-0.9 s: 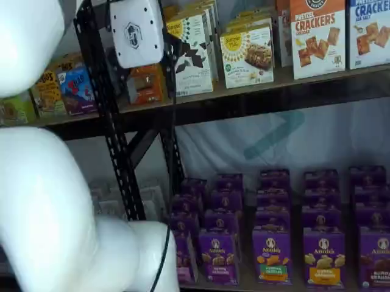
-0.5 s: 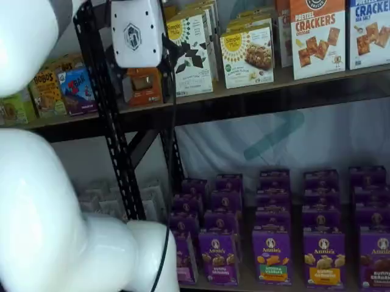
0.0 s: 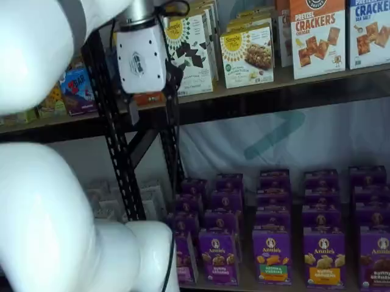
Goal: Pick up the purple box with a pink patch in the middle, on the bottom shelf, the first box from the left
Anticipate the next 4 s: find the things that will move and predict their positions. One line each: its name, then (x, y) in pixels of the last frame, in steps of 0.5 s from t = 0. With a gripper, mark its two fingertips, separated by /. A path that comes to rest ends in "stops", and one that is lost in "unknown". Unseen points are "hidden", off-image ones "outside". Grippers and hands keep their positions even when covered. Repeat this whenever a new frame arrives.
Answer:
gripper: (136, 119)/(170, 118) (145, 154)/(177, 156) (160, 189)/(190, 189) (168, 216)/(196, 214) (166, 233)/(193, 233) (166, 243)/(192, 243) (166, 245)/(190, 245) (165, 242)/(188, 243) (165, 240)/(186, 241)

